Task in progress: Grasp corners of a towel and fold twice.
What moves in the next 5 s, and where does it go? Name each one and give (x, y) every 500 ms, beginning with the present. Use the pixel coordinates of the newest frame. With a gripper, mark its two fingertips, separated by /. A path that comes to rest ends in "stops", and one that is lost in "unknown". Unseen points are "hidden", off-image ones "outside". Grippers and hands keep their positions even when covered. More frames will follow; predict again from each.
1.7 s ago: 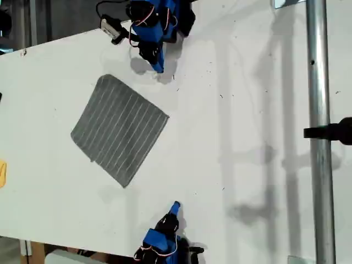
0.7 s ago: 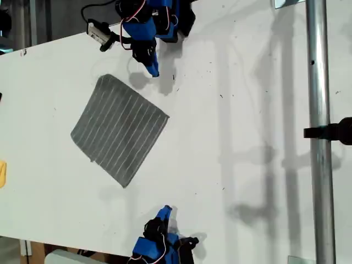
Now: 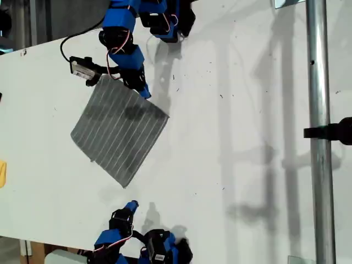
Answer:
robot's left gripper: (135, 199)/(135, 199) (124, 193)/(124, 193) (120, 192)/(120, 192) (120, 192)/(120, 192) (120, 192)/(120, 192) (120, 192)/(120, 192) (116, 191)/(116, 192) (120, 186)/(116, 199) (126, 183)/(121, 195) (125, 181)/(123, 186) (129, 182)/(128, 183)
robot's right gripper: (146, 93)/(146, 93) (147, 102)/(147, 102) (142, 107)/(146, 117) (144, 107)/(150, 120) (156, 110)/(161, 122) (156, 113)/(156, 114) (156, 114)/(156, 114) stops

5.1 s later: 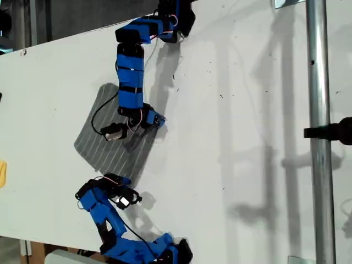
gray striped towel: (118, 134) (133, 137) (146, 139) (147, 141) (140, 142) (131, 139) (129, 139) (129, 139) (129, 140) (130, 141) (131, 142)
robot's left gripper: (130, 182)/(129, 182) (142, 181)/(141, 182) (164, 180)/(164, 180) (152, 180)/(152, 180) (127, 177)/(126, 177) (112, 172)/(111, 172) (106, 169)/(106, 169) (112, 173)/(112, 173) (124, 175)/(124, 175) (125, 175)/(124, 176) (118, 182)/(116, 194)
robot's right gripper: (160, 115)/(160, 115) (169, 116)/(169, 116) (187, 114)/(187, 114) (170, 106)/(170, 106) (144, 103)/(144, 103) (124, 96)/(124, 96) (112, 90)/(112, 90) (136, 96)/(136, 97) (143, 95)/(143, 95) (145, 92)/(145, 92) (140, 78)/(139, 92)

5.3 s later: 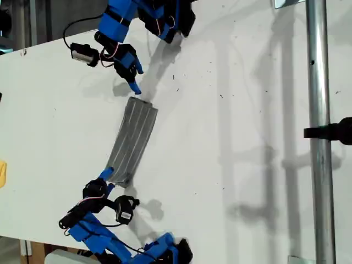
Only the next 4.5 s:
gray striped towel: (131, 142) (131, 142) (131, 142) (132, 142) (134, 127) (136, 115) (140, 111) (137, 116) stops
robot's left gripper: (115, 182)/(114, 194) (154, 202)/(154, 206) (166, 199)/(166, 200) (170, 199)/(170, 200) (170, 200)/(170, 201) (170, 200)/(170, 201) (172, 199)/(172, 201) (173, 200)/(173, 201) stops
robot's right gripper: (140, 71)/(137, 86) (158, 64)/(152, 79) (156, 72)/(150, 92) (146, 89)/(141, 109) (134, 99)/(133, 101) (140, 71)/(140, 71) (131, 92)/(130, 93) (128, 119)/(126, 129) (116, 92)/(115, 95) (158, 70)/(158, 70)

